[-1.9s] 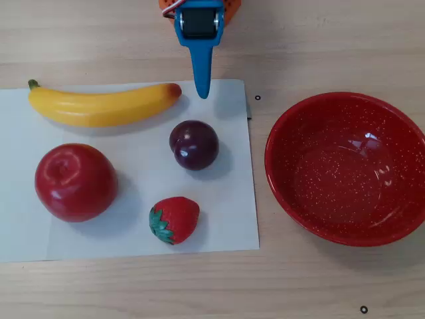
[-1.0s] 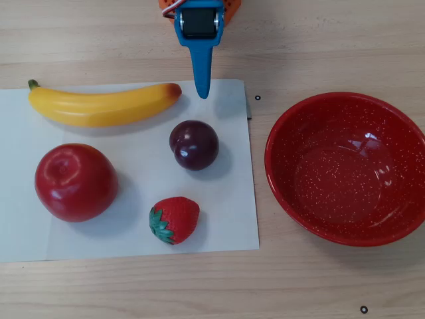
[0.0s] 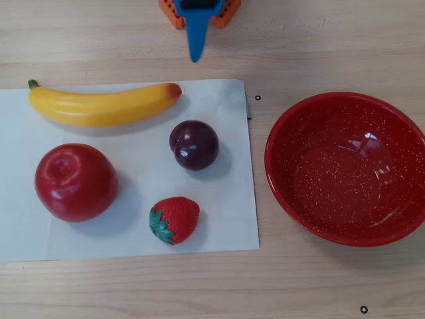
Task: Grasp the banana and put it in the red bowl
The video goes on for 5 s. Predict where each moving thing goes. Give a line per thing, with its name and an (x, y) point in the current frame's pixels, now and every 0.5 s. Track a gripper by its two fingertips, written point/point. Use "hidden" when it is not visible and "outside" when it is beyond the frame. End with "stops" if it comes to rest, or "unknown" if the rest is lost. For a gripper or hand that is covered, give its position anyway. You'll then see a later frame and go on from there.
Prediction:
yellow banana: (104, 107) (104, 107) (104, 107) (104, 107) (104, 107) (104, 107) (104, 107) (100, 107) (93, 104) (84, 90) (75, 77)
blue robot gripper: (195, 61)/(195, 58) (161, 53)/(163, 50) (128, 56)/(131, 47) (103, 82)/(106, 58) (106, 125)/(105, 74) (111, 150)/(108, 86) (108, 154)/(106, 91) (105, 146)/(102, 94) (100, 135)/(97, 94) (87, 125)/(88, 80) (75, 116)/(79, 65)

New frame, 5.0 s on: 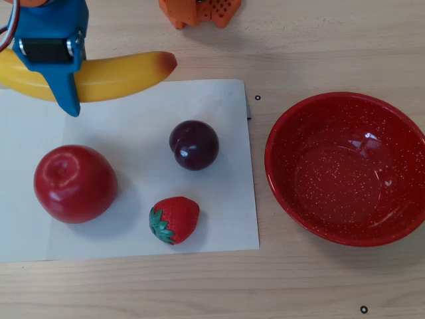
yellow banana: (75, 77) (153, 69) (280, 56) (316, 95) (343, 128) (365, 156) stops
blue robot gripper: (75, 116)/(79, 65) (162, 112)/(159, 56) (313, 90)/(287, 41) (351, 123)/(320, 80) (381, 143)/(339, 109) (406, 156)/(349, 132) (354, 116)/(333, 107) (281, 62)/(277, 58) (208, 39)/(207, 35) (194, 73)/(194, 68) (199, 92)/(199, 88)

